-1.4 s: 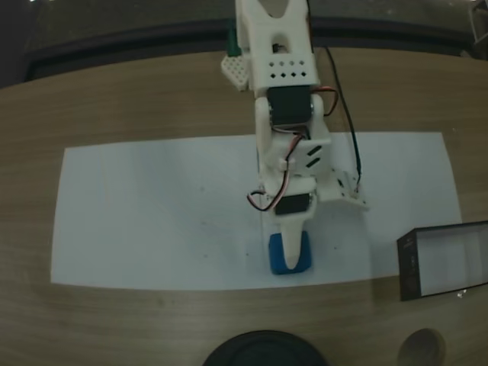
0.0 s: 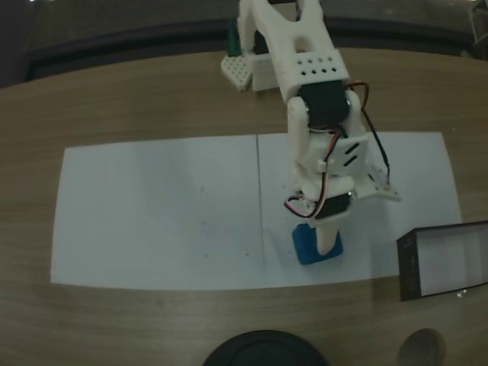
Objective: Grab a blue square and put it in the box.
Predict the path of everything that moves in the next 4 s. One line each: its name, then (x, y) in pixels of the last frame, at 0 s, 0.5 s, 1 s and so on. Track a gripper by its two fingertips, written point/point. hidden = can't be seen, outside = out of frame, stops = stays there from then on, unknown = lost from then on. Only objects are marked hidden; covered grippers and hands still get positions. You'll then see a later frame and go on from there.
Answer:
blue cube: (317, 242) (445, 204) (473, 228) (457, 246) (432, 271) stops
white robot gripper: (323, 254)/(315, 230) (461, 203)/(432, 188) (486, 227)/(462, 211) (470, 249)/(447, 232) (473, 241)/(448, 226) (419, 153)/(412, 149) outside outside (270, 114)/(269, 110)

